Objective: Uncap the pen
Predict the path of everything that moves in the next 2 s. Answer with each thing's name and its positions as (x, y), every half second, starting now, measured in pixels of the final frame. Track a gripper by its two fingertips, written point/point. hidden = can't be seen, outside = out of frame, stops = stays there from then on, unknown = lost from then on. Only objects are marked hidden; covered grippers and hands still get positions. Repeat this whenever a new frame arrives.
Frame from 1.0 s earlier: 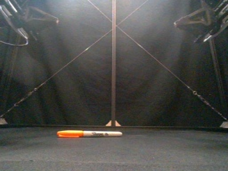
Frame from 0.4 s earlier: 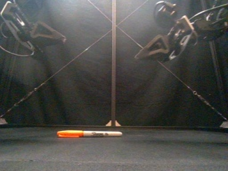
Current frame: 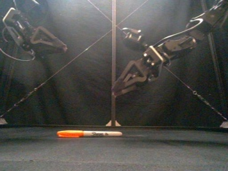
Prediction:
marker pen with orange cap: (89, 134) (89, 134) (90, 133) (100, 112) (104, 103)
robot's left gripper: (63, 48)/(59, 41) (62, 51)/(58, 43) (64, 58)/(59, 50) (79, 77)/(76, 69) (86, 92)/(83, 86)
robot's right gripper: (114, 81)/(115, 88) (104, 118)/(107, 120) (106, 127)/(108, 128) (116, 94)/(117, 98) (120, 95)/(120, 98)

